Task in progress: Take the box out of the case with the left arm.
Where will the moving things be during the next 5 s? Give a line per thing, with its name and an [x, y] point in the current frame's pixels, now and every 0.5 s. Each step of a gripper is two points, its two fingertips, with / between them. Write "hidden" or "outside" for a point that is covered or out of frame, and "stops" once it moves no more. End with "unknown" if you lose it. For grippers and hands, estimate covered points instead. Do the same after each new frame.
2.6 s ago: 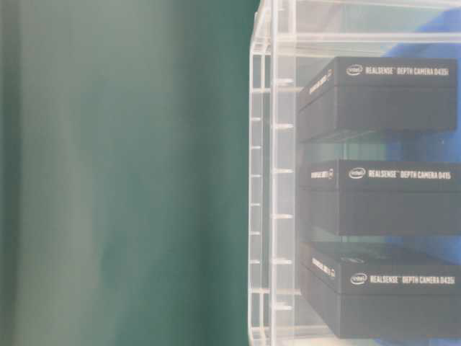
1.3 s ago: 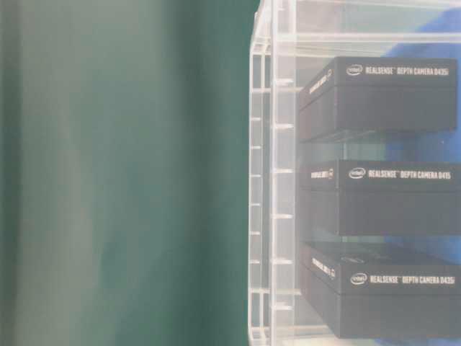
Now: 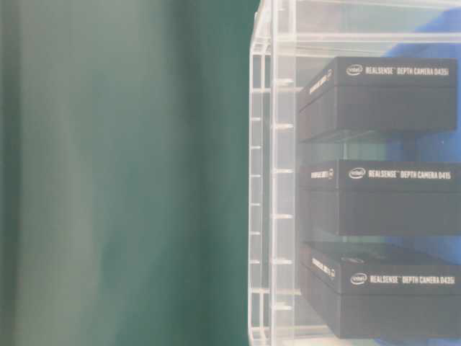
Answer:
robot's left gripper: outside outside outside outside outside outside outside outside outside/[163, 287] [193, 268]/[185, 183] [215, 227]/[205, 144]

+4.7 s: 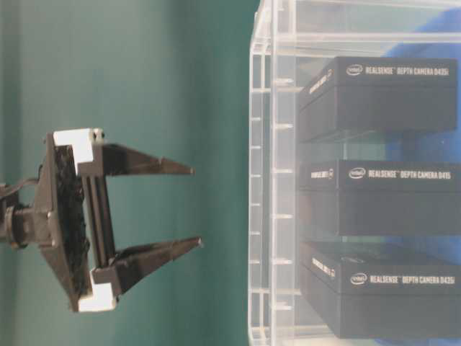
robot's left gripper: [199, 247]/[190, 163] [218, 226]/[208, 141] [220, 225]/[211, 141] [221, 226]/[212, 141] [222, 226]/[213, 141] [223, 225]/[214, 141] [265, 234]/[261, 151] [301, 238]/[296, 155] [313, 235]/[306, 153] [330, 240]/[324, 158] [333, 239]/[328, 162]

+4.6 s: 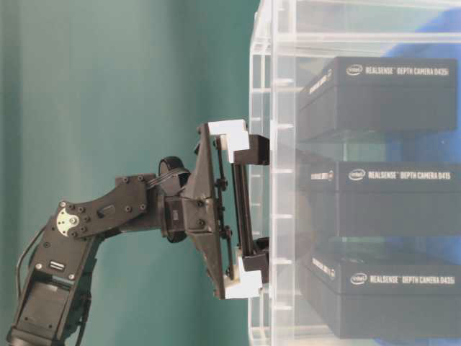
black RealSense D415 box: [380, 197] [380, 197] [379, 196] [343, 191] [249, 193] [186, 208] [178, 210] [179, 210] [179, 210] [178, 205] [160, 209]
robot's left gripper: [332, 241]/[327, 159] [332, 231]/[328, 170] [334, 229]/[328, 168] [290, 223]/[286, 162] [201, 222]/[197, 160] [145, 235]/[141, 174] [146, 235]/[142, 174] [145, 235]/[141, 174] [146, 235]/[142, 174] [144, 233]/[139, 170] [127, 234]/[121, 154]

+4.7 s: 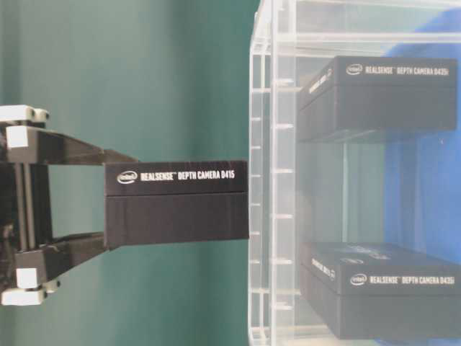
black RealSense D415 box: [176, 202] [150, 214] [130, 226] [182, 234] [385, 241] [452, 258] [458, 249] [460, 247] [454, 232] stops
robot's left gripper: [138, 232]/[133, 163] [118, 241]/[111, 151] [84, 268]/[67, 146] [108, 272]/[93, 149] [285, 282]/[276, 162] [451, 299]/[436, 180] outside outside outside [436, 332]/[416, 163] [232, 319]/[207, 164]

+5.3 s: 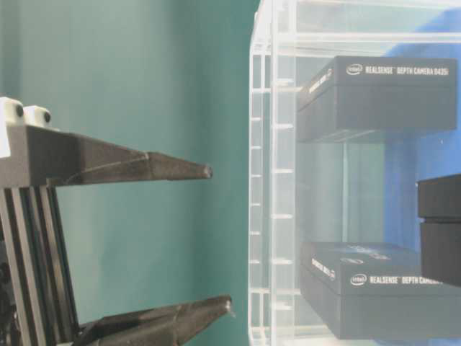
robot's left gripper: [225, 319]/[201, 165] outside/[212, 295] outside outside outside outside outside outside outside outside/[204, 296] [217, 314]/[209, 228]

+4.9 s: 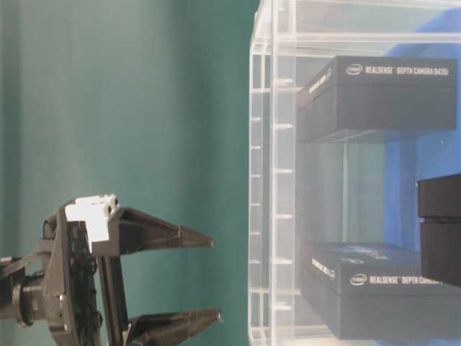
black RealSense D435i box: [379, 99] [379, 99] [379, 99] [379, 99] [379, 99] [379, 99] [379, 99] [379, 99] [379, 99] [382, 106] [382, 107]
clear plastic case: [357, 173] [357, 173] [357, 173] [357, 173] [357, 173] [357, 173] [357, 173] [357, 173] [357, 173] [359, 181] [359, 182]
robot's left gripper: [216, 319]/[208, 233] [224, 309]/[217, 222] [224, 309]/[217, 222] [224, 309]/[216, 221] [224, 309]/[217, 222] [235, 316]/[230, 229] [279, 326]/[277, 239] [308, 325]/[304, 241] [321, 326]/[316, 242] [330, 333]/[328, 250] [331, 312]/[327, 248]

